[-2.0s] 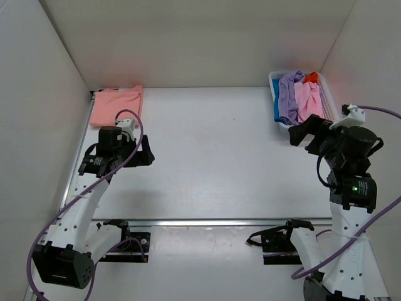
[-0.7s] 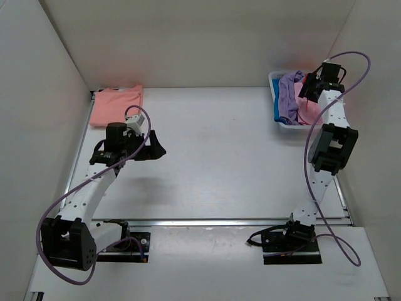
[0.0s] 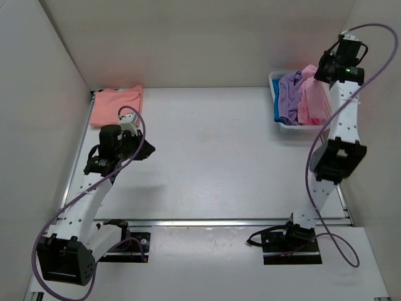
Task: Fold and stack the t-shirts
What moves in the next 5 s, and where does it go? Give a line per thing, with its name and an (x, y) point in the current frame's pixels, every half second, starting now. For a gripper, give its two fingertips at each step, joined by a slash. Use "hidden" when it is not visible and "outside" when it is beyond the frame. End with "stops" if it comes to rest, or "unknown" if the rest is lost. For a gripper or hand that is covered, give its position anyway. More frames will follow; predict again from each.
pink t-shirt: (312, 96) (282, 123) (214, 181) (212, 184) (210, 182) (199, 161) (206, 158) (206, 158) (206, 158) (196, 147) (196, 152)
robot's left gripper: (155, 148)/(155, 148) (158, 153)/(159, 153) (158, 160)/(163, 160) (168, 189)/(181, 188) (190, 192)/(191, 192) (154, 144)/(154, 144) (145, 165)/(160, 163) (145, 181)/(160, 177) (156, 170)/(156, 170) (136, 95)/(136, 95) (139, 128)/(147, 124)
robot's right gripper: (316, 74)/(318, 74) (294, 67)/(296, 66) (218, 107)/(230, 105) (230, 162)/(242, 159) (232, 185)/(235, 184) (250, 160)/(252, 160) (248, 167)/(260, 167) (236, 185)/(249, 186) (237, 186)/(238, 186) (257, 171)/(259, 171) (253, 182)/(255, 182)

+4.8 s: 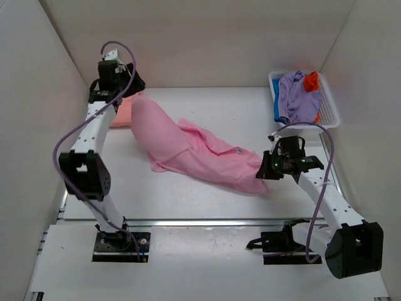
pink t-shirt: (194, 149) (199, 155) (202, 159) (202, 159) (202, 158) (201, 153) (200, 150) (201, 159) (202, 163) (204, 163) (205, 161)
robot's left gripper: (131, 89)/(144, 83) (147, 150)/(154, 148) (157, 169)/(167, 165) (158, 172)/(164, 170) (155, 166)/(162, 165) (158, 166)/(158, 166) (143, 153)/(143, 153) (135, 155)/(143, 154) (154, 181)/(166, 181) (157, 179)/(170, 179) (163, 170)/(163, 170)
robot's right gripper: (257, 176)/(258, 176) (252, 182)/(254, 182) (249, 181)/(251, 182) (249, 182)/(251, 182) (250, 181)/(251, 182) (254, 177)/(256, 177) (268, 155)/(270, 155) (269, 159)/(270, 160) (262, 165)/(264, 165) (259, 166)/(260, 166) (259, 165)/(260, 165)

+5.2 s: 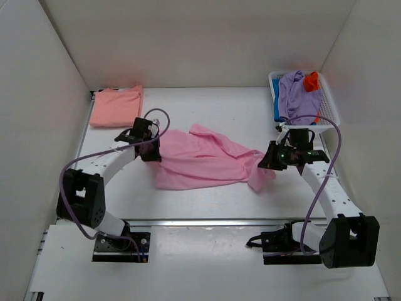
pink t-shirt: (204, 159) (200, 156) (194, 151) (196, 145) (198, 151) (199, 152) (199, 152) (199, 152) (202, 152) (204, 138) (210, 128)
robot's left gripper: (160, 159)/(160, 159) (156, 144)/(156, 144) (152, 119)/(152, 119) (151, 112)/(151, 112) (153, 134)/(165, 131) (153, 152)/(163, 150) (154, 158)/(164, 155) (160, 158)/(160, 158) (158, 140)/(158, 140) (154, 112)/(154, 112) (121, 68)/(121, 68)
robot's right gripper: (259, 165)/(261, 165) (258, 165)/(260, 165) (259, 163)/(261, 164) (267, 153)/(269, 154) (262, 164)/(264, 164) (258, 167)/(259, 167) (257, 167)/(258, 168) (257, 167)/(258, 168) (268, 171)/(269, 172) (276, 136)/(278, 136) (300, 100)/(302, 100)

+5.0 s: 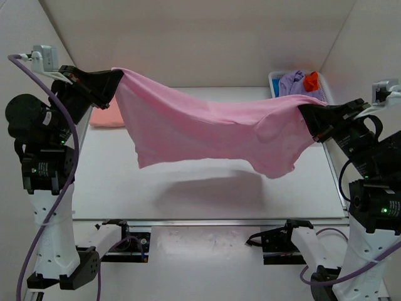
pink t-shirt: (210, 127) (210, 154) (205, 101) (210, 140) (212, 160) (212, 162) (212, 160) stops
robot's left gripper: (121, 69)/(121, 69) (137, 96)/(137, 96) (122, 64)/(122, 64) (144, 155)/(144, 155) (142, 173)/(142, 173) (144, 175)/(144, 175) (143, 167)/(143, 167) (139, 157)/(147, 152) (140, 160)/(148, 155) (152, 159)/(160, 157) (159, 165)/(167, 164)
robot's right gripper: (299, 100)/(301, 99) (260, 97)/(261, 98) (280, 74)/(281, 74) (258, 174)/(259, 175) (259, 194)/(261, 195) (260, 194)/(261, 195) (260, 184)/(261, 185) (261, 180)/(262, 181) (260, 178)/(265, 181) (267, 171)/(278, 176) (249, 168)/(259, 170)

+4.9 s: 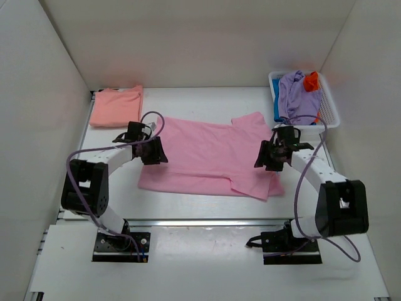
pink t-shirt: (212, 157) (211, 159) (208, 165) (207, 168) stops
robot's left gripper: (160, 162)/(167, 161) (159, 169)/(166, 167) (154, 181)/(161, 179) (146, 165)/(155, 163) (142, 135)/(151, 132) (144, 131)/(152, 129) (151, 131)/(151, 131) (150, 135)/(150, 135) stops
robot's right gripper: (255, 166)/(266, 168) (245, 172)/(256, 174) (242, 177)/(252, 179) (240, 169)/(254, 170) (240, 148)/(252, 149) (240, 144)/(252, 145) (241, 145)/(254, 147) (247, 129)/(260, 131) (250, 133)/(264, 135) (252, 128)/(263, 130) (254, 130)/(256, 130)

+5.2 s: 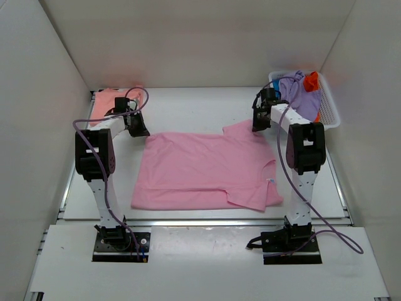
pink t-shirt: (207, 169) (207, 175) (207, 179) (207, 181) (207, 182) (207, 183) (207, 184) (206, 183) (204, 177) (200, 169) (200, 169)
robot's left gripper: (149, 134)/(149, 134) (144, 137)/(144, 137) (142, 153)/(142, 153) (140, 158)/(140, 158) (140, 161)/(140, 161) (137, 167)/(143, 165) (142, 156)/(150, 154) (165, 175)/(170, 175) (173, 176)/(177, 176) (188, 196)/(192, 195) (194, 166)/(198, 165)
robot's right gripper: (253, 130)/(254, 130) (261, 135)/(263, 136) (268, 150)/(270, 151) (266, 168)/(267, 168) (270, 170)/(271, 171) (266, 178)/(268, 178) (264, 178)/(279, 184) (251, 194)/(252, 195) (238, 160)/(239, 161) (224, 132)/(225, 132) (231, 129)/(237, 129)

